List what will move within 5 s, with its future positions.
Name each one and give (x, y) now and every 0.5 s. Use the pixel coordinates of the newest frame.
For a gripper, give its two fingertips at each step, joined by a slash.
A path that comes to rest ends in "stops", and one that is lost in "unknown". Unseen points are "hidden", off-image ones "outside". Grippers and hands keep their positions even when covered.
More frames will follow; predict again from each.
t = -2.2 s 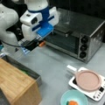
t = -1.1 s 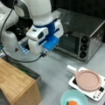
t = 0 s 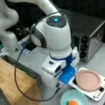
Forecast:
gripper: (59, 85)/(70, 74) (67, 103)/(77, 90) outside/(78, 92) (71, 102)/(78, 88) (69, 102)/(76, 89) (64, 103)/(73, 91) (65, 103)/(74, 91) (68, 103)/(77, 92) outside/(78, 93) outside/(78, 96) outside/(78, 96)

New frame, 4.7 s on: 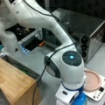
gripper: outside/(78, 96) outside/(78, 97) outside/(77, 102) outside/(76, 103) outside/(75, 100) (73, 99)/(77, 93) (79, 91)/(82, 85) (82, 86)/(85, 81) (84, 83)/(88, 78) (86, 79)/(89, 74) (85, 80)/(90, 73)

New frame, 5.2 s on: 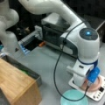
gripper: (84, 81)/(90, 72) (84, 82)/(91, 71) (81, 75)/(89, 65) (78, 68)/(86, 57) (64, 62)/(72, 52) (42, 58)/(52, 49) (33, 60)/(43, 51) (29, 60)/(40, 51) (22, 64)/(33, 55) (20, 65)/(31, 56) (20, 65)/(31, 56)

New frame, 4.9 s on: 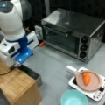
gray drawer: (18, 74) (18, 74) (18, 74) (19, 73) (23, 70) (27, 67) stops
gripper: (20, 65)/(31, 56) (21, 67)/(32, 58) (22, 68)/(33, 59) (24, 67)/(34, 58) (30, 63)/(40, 54) (36, 59)/(45, 51) (36, 59)/(45, 51) (31, 63)/(41, 54) (30, 60)/(40, 51) (39, 53)/(48, 44) (51, 56)/(59, 47)

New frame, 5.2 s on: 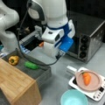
gripper: (59, 57)/(67, 48) (76, 58)/(85, 48) (78, 58)/(88, 49) (76, 67)/(87, 58) (75, 72)/(87, 64) (76, 72)/(88, 65) (78, 74)/(90, 66) (79, 76)/(91, 68) (81, 79)/(93, 71) stops

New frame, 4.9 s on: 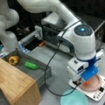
orange toy carrot: (87, 78) (87, 78) (87, 78) (87, 78) (87, 78) (87, 79) (88, 79) (88, 78) (87, 73) (84, 67) (80, 60)
gripper: (82, 79)/(94, 71) (82, 80)/(94, 72) (81, 80)/(93, 72) (80, 80)/(92, 72) (80, 80)/(92, 73) (82, 80)/(90, 74) (84, 79)/(89, 75) (84, 78)/(89, 75) (84, 74)/(88, 71) (79, 69)/(83, 65) (76, 64)/(77, 58)

